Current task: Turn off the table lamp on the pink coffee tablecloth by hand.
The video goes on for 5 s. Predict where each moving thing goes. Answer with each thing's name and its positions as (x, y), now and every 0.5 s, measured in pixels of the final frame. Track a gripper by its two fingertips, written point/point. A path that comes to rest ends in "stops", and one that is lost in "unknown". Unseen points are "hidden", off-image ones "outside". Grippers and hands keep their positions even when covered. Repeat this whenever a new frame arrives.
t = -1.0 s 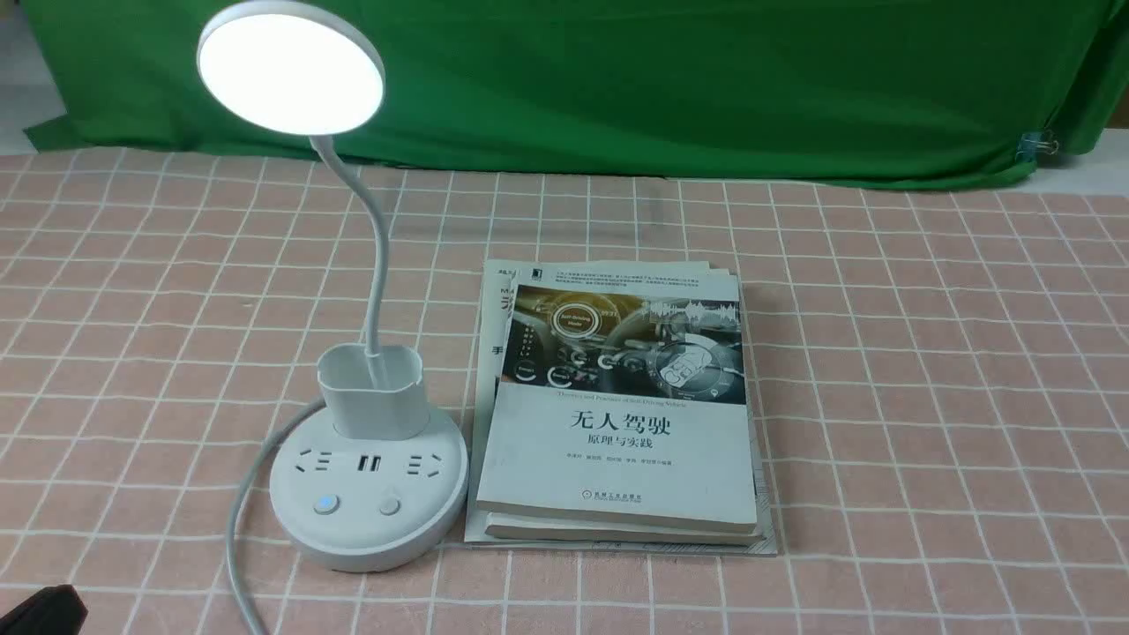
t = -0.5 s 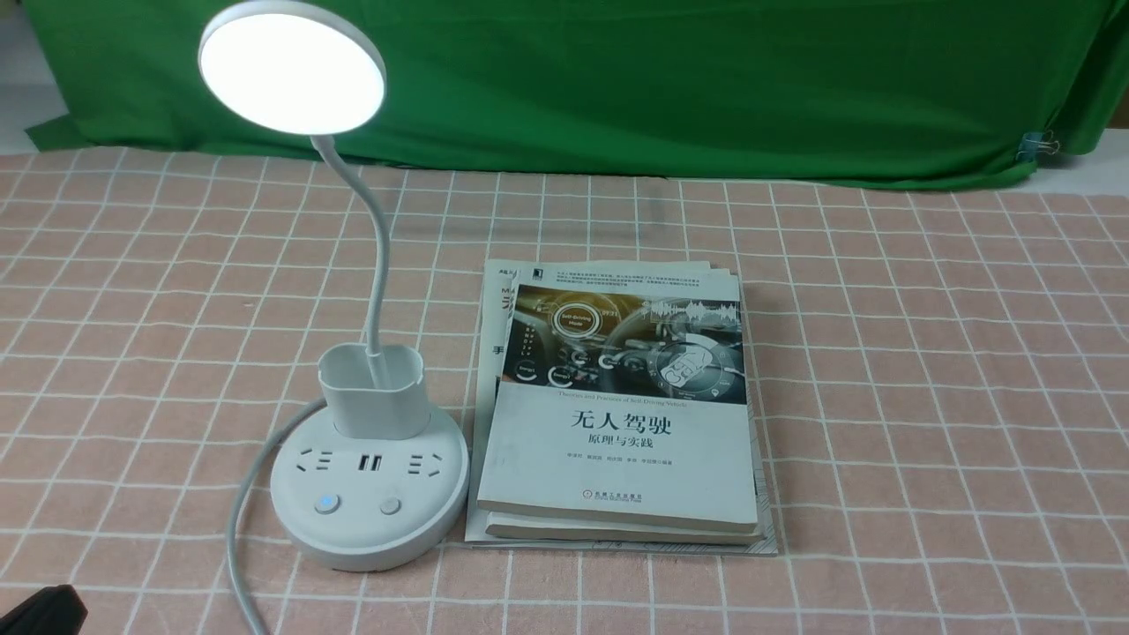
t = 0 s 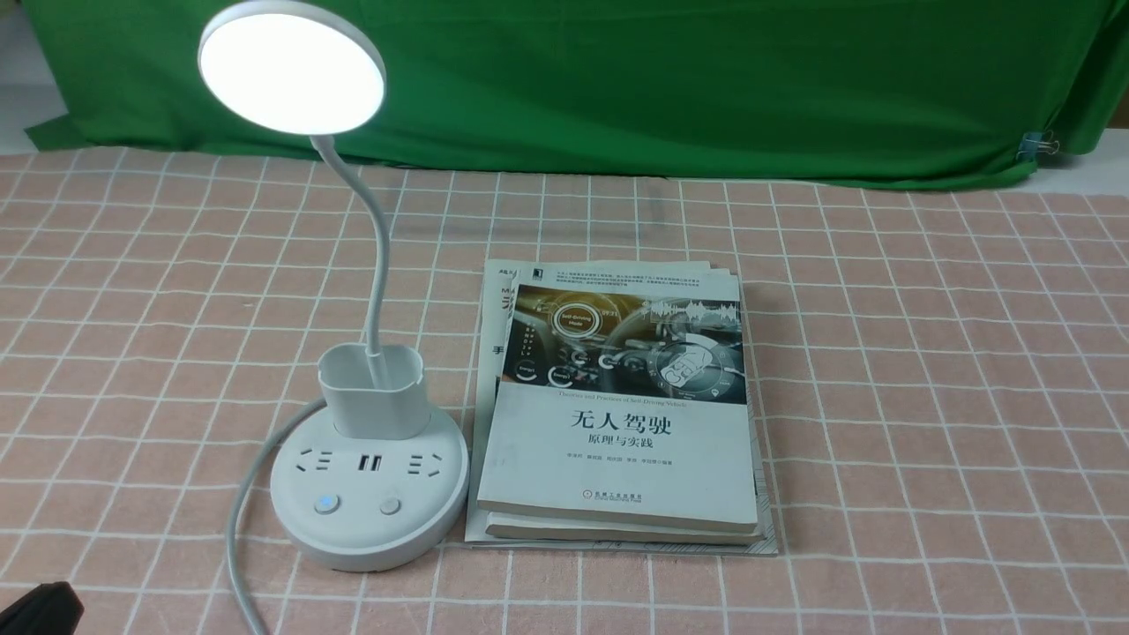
robot's left gripper: (49, 573)/(51, 573) outside (131, 549)/(133, 549) (333, 504)/(333, 504) (401, 478)/(401, 478) (408, 480)/(408, 480) (411, 461)/(411, 461) (398, 460)/(398, 460) (351, 471)/(351, 471) (237, 522)/(238, 523) (210, 558)/(211, 559)

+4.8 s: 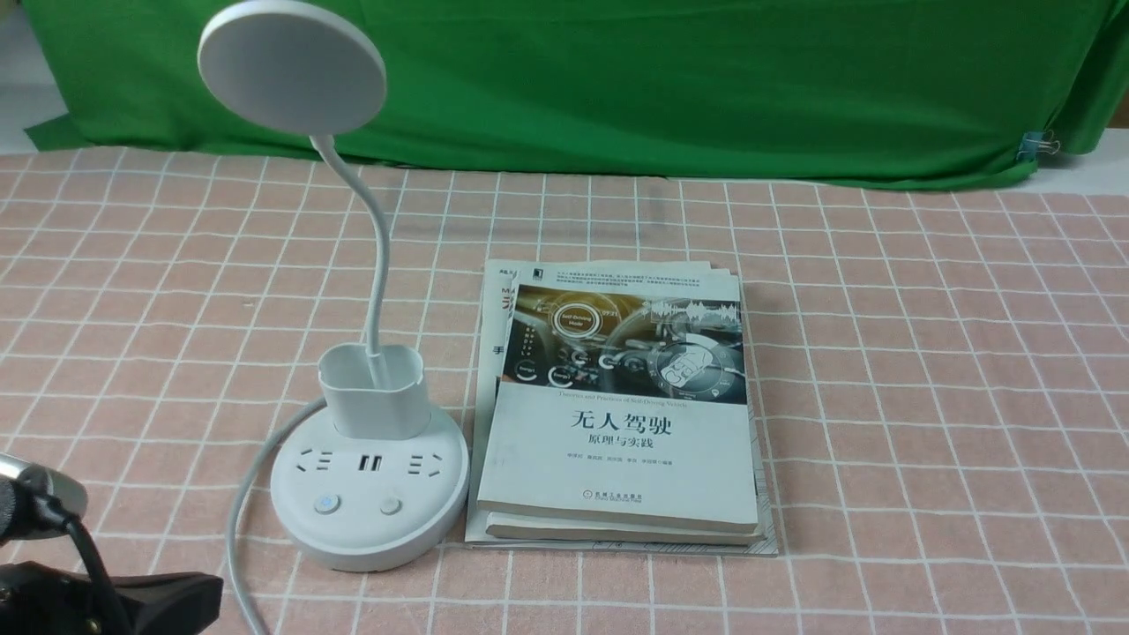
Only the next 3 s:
robot's left gripper: (213, 560)/(214, 560) (162, 529)/(163, 530) (19, 545)/(20, 545) (25, 573)/(26, 573) stops

